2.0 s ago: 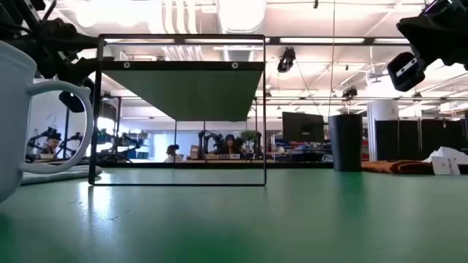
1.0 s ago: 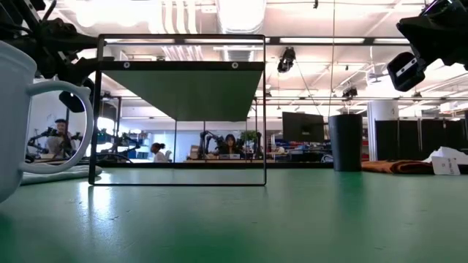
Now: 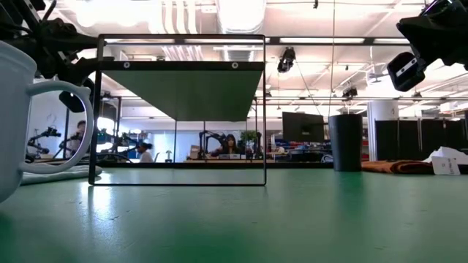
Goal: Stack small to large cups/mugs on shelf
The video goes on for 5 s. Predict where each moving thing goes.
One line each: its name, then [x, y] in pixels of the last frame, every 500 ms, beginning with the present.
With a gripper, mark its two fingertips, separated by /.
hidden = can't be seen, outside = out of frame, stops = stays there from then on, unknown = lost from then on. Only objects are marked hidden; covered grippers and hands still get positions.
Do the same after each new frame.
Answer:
robot's left gripper: [108, 63]/[103, 52] [108, 63]/[103, 52] [108, 63]/[103, 52] [114, 22]/[110, 10] [84, 6]/outside [97, 5]/outside [127, 35]/[127, 28] outside outside outside outside
robot's right gripper: [401, 25]/[401, 25] [401, 25]/[401, 25] [367, 43]/[367, 44] [372, 51]/[372, 51] [375, 39]/[375, 39] [375, 34]/[375, 34] [373, 34]/[372, 48] [368, 43]/[368, 62] [364, 52]/[365, 71] [362, 54]/[363, 74] [362, 61]/[363, 80]

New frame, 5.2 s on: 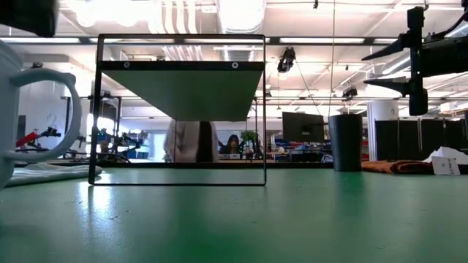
white ceramic mug: [7, 113] [18, 35] [121, 9] [178, 49] hidden hidden hidden hidden hidden hidden hidden
robot's left gripper: outside outside [127, 6]/[127, 6] [186, 65]/[186, 65] [206, 89]/[206, 89] [207, 87]/[207, 87] [207, 87]/[207, 86] [212, 85]/[212, 85] [215, 84]/[215, 83] [214, 84]/[213, 84] [212, 76]/[212, 76]

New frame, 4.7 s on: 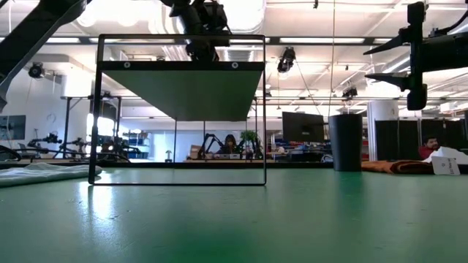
robot's left gripper: [214, 83]/[213, 83] [208, 73]/[209, 72] [196, 42]/[196, 42] [188, 57]/[189, 56] [184, 72]/[185, 71] [190, 78]/[191, 77] [190, 80]/[191, 79] stops
robot's right gripper: [363, 56]/[364, 75] [363, 58]/[364, 77] [351, 24]/[352, 25] [299, 33]/[299, 33] [257, 71]/[257, 71] [238, 82]/[238, 82] [242, 76]/[242, 76] [244, 89]/[244, 89] [239, 85]/[239, 85] [235, 91]/[235, 91] [231, 88]/[231, 88]

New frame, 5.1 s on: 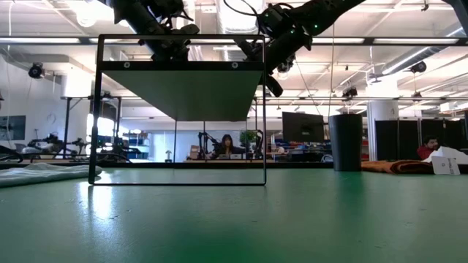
robot's left gripper: [193, 82]/[194, 81] [189, 75]/[190, 74] [186, 67]/[190, 62] [184, 67]/[188, 62] [184, 67]/[187, 62] [184, 67]/[188, 62] [186, 64]/[189, 59] [188, 60]/[191, 54] [177, 72]/[180, 66] [176, 66]/[179, 60] [157, 43]/[160, 38]
robot's right gripper: [232, 88]/[232, 88] [268, 85]/[269, 86] [357, 54]/[368, 59] outside outside outside outside outside [455, 80]/[455, 82] [312, 20]/[312, 21] [235, 24]/[235, 26]

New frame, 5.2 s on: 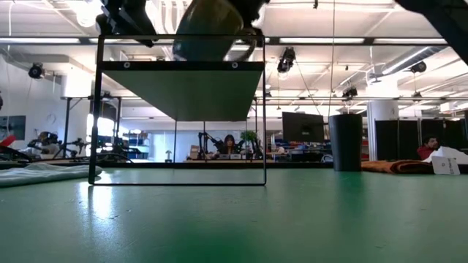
olive glazed mug: [210, 31] [202, 37] [203, 44] [202, 52] [199, 54] [199, 56] [200, 57] [204, 59] stops
robot's left gripper: [155, 44]/[158, 39] [172, 68]/[176, 63] [168, 78]/[171, 74] [167, 80]/[170, 76] [166, 83]/[170, 80] [170, 81]/[173, 77] [170, 82]/[173, 79] [177, 86]/[179, 82] [157, 48]/[159, 42] [146, 39]/[147, 31] [151, 52]/[154, 46]
robot's right gripper: [218, 44]/[219, 46] [212, 49]/[213, 50] [213, 57]/[215, 58] [209, 59]/[211, 62] [198, 50]/[203, 55] [202, 55]/[208, 61] [215, 31]/[221, 37] [233, 27]/[239, 31] [289, 53]/[294, 55] [340, 93]/[349, 94] [344, 122]/[356, 123]

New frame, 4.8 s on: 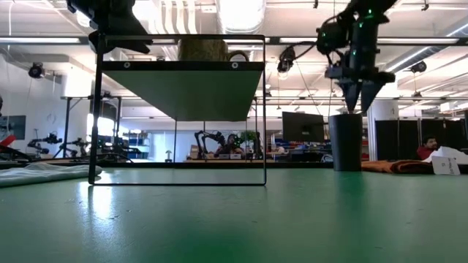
tall black cup: [346, 142] [345, 138] [341, 98] [293, 28] [227, 16] [205, 17] [202, 21] [200, 26] [198, 32] [196, 36] [196, 36]
robot's left gripper: [150, 48]/[152, 41] [152, 54]/[155, 48] [151, 54]/[153, 47] [147, 58]/[150, 52] [148, 55]/[150, 48] [163, 37]/[164, 26] [167, 47]/[168, 36] [168, 53]/[170, 43] stops
robot's right gripper: [348, 113]/[359, 114] [350, 139]/[359, 139] [337, 103]/[337, 103] [303, 26]/[303, 26] [234, 25]/[234, 25] [221, 26]/[221, 26] [209, 31]/[209, 31] [196, 19]/[202, 26] [199, 29]/[208, 38] stops

